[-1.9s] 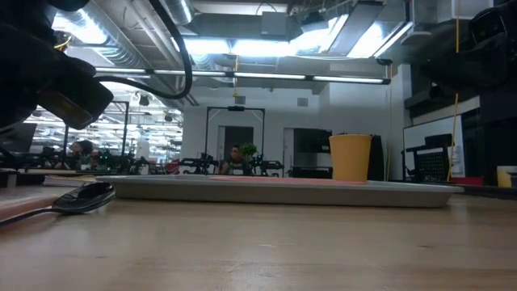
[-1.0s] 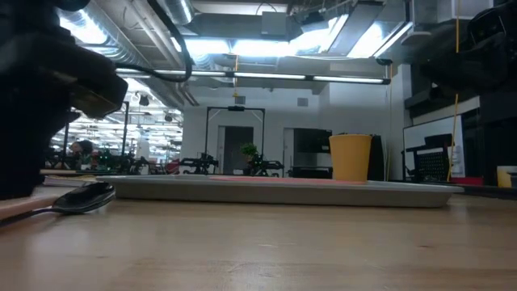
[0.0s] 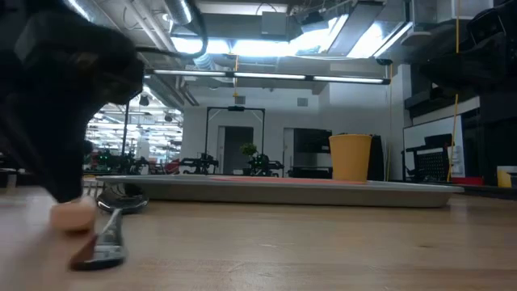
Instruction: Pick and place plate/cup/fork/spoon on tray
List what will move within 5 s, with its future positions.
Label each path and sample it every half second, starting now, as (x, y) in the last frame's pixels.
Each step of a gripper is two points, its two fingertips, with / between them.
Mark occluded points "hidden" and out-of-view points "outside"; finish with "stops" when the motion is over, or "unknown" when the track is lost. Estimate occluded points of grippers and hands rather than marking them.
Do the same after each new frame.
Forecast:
fork with peach handle: (82, 207) (86, 207) (90, 207) stops
metal spoon: (113, 225) (117, 224) (121, 224) stops
robot's left gripper: (76, 200)/(80, 198) (15, 204)/(18, 201) (5, 192)/(7, 186) (35, 190)/(36, 185) (90, 150)/(90, 142) outside outside (146, 69)/(147, 54) (160, 1)/outside (177, 64)/(179, 51) (132, 142)/(134, 134)

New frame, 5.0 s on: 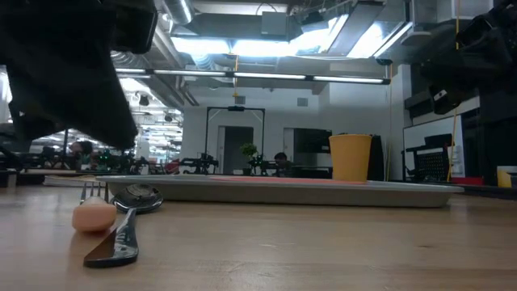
fork with peach handle: (95, 208) (95, 208) (95, 208) (95, 208) (95, 208) (95, 208) (95, 208) (95, 208) (95, 208) (95, 208) (80, 209)
robot's left gripper: (132, 142)/(134, 134) (182, 130)/(189, 119) (191, 139)/(199, 131) (194, 137)/(202, 127) (173, 139)/(194, 119) (97, 131)/(136, 117) (85, 179)/(130, 171) (48, 195)/(104, 187) (65, 210)/(114, 203) (48, 222)/(100, 217) (39, 224)/(77, 221)

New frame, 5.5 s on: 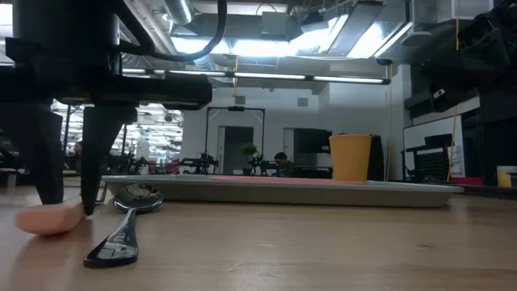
fork with peach handle: (65, 210) (16, 125) (144, 129) (18, 188) (11, 187) (10, 187) (9, 187) (8, 188) (30, 157) (95, 136) (154, 152)
robot's left gripper: (35, 225)/(51, 224) (20, 126)/(34, 127) (141, 128)/(146, 129) (171, 140)/(172, 140) (112, 109)/(123, 112) (10, 122)/(44, 129) outside/(20, 187) outside/(16, 199) (26, 188)/(34, 188) (106, 142)/(111, 143) (156, 162)/(159, 164)

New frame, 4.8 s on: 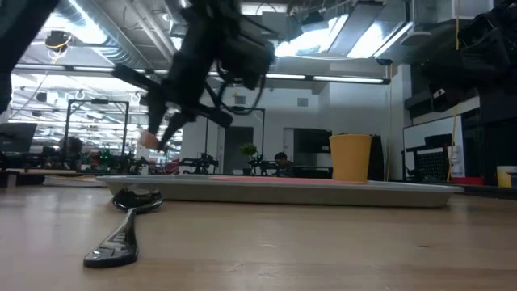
fork with peach handle: (153, 143) (157, 165) (158, 174) hidden hidden hidden hidden hidden hidden hidden hidden
robot's left gripper: (148, 149)/(152, 151) (153, 168)/(157, 170) (152, 180)/(158, 183) (139, 181)/(150, 187) (144, 183)/(155, 189) (155, 173)/(165, 179) (168, 172)/(178, 177) (158, 177)/(169, 183) (167, 181)/(175, 185) (168, 182)/(168, 182) (162, 178)/(162, 178)

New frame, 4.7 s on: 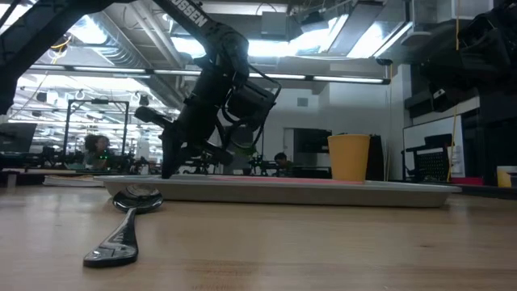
metal spoon: (125, 224) (125, 224) (125, 224) (125, 224) (125, 224) (125, 224) (125, 224) (125, 224) (125, 224) (134, 224) (152, 170)
robot's left gripper: (161, 178)/(161, 178) (165, 178)/(168, 180) (166, 179)/(168, 181) (166, 179)/(174, 183) (185, 125)/(197, 129) (132, 140)/(156, 139) (120, 216)/(162, 210) (104, 226)/(141, 222) (128, 225)/(145, 225) (143, 224)/(144, 224) (153, 150)/(153, 150)

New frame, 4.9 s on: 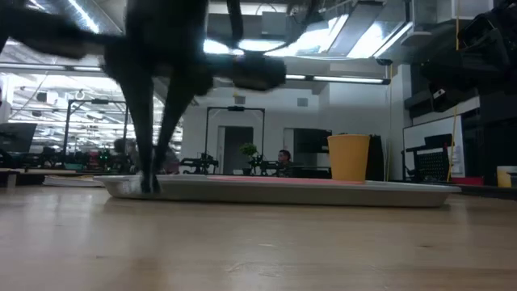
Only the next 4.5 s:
metal spoon: (145, 178) (180, 139) (186, 156) (188, 171) (192, 177) stops
robot's left gripper: (154, 170)/(154, 170) (177, 120)/(177, 120) (184, 150)/(184, 150) (188, 178)/(188, 178) (186, 177)/(191, 179) (181, 160)/(189, 163) (232, 107)/(240, 108) (268, 68)/(268, 68) (217, 91)/(214, 88) (143, 82)/(136, 78)

